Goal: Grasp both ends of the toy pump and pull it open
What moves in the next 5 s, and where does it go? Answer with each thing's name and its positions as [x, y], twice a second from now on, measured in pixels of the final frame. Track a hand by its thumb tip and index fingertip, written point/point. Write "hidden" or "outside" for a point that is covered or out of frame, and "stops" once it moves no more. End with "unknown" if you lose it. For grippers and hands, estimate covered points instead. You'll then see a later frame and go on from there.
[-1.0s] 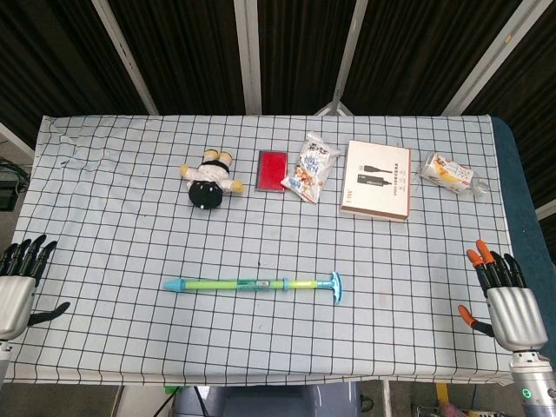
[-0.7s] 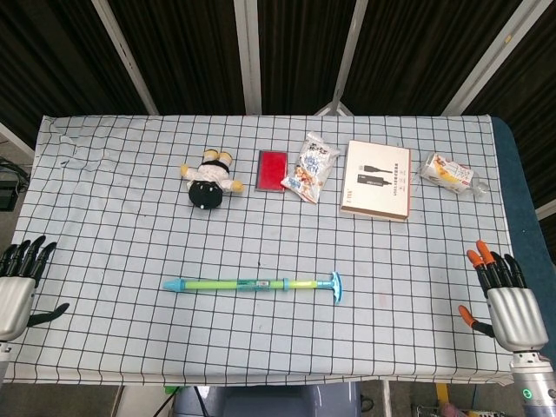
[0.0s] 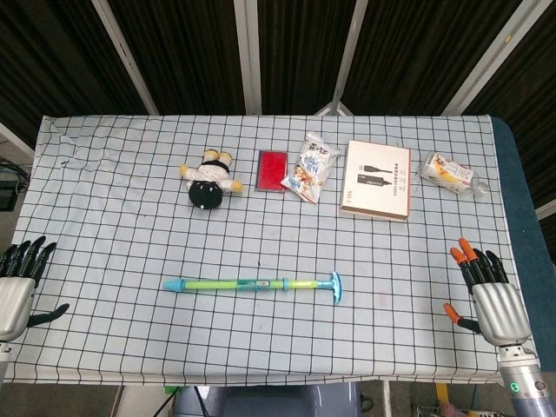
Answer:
green and blue toy pump: [253, 285] [253, 285] [253, 285] [253, 285] [253, 285] [254, 286] [268, 269] [275, 264] [281, 262] [282, 262] [286, 261]
left robot hand: [68, 306]/[56, 243] [69, 307]/[57, 245] [67, 306]/[55, 244] [67, 306]/[53, 243] [68, 305]/[53, 242] [68, 305]/[53, 242] [80, 294]/[70, 231] [133, 265]/[139, 214] [172, 260]/[178, 228] [202, 259]/[206, 237] [209, 261]/[213, 242]
right robot hand: [446, 305]/[453, 248] [391, 296]/[387, 262] [337, 300]/[331, 272] [325, 298]/[321, 277] [322, 295]/[321, 280] [321, 295]/[321, 283] [335, 281]/[334, 268] [341, 279]/[341, 268] [347, 277]/[347, 265] stops

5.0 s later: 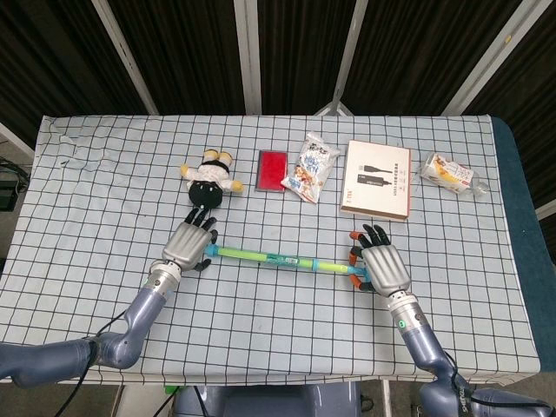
green and blue toy pump: [286, 261] [288, 262] [286, 263] [278, 262] [277, 264] [278, 266] [280, 265] [283, 265] [288, 266] [298, 266] [302, 267]
left robot hand: [209, 261]/[213, 242] [214, 261]/[215, 245] [208, 265]/[209, 249] [189, 265]/[189, 249] [175, 268]/[175, 251] [164, 273]/[165, 256] [162, 273]/[163, 257] [160, 272]/[161, 256] [159, 276]/[161, 254] [151, 285]/[158, 240] [117, 303]/[117, 244]
right robot hand: [352, 276]/[352, 264] [354, 276]/[354, 265] [358, 275]/[359, 264] [366, 273]/[367, 262] [380, 273]/[381, 262] [392, 273]/[394, 262] [401, 272]/[403, 260] [408, 270]/[410, 260] [414, 272]/[414, 256] [427, 275]/[427, 235] [452, 287]/[458, 235]

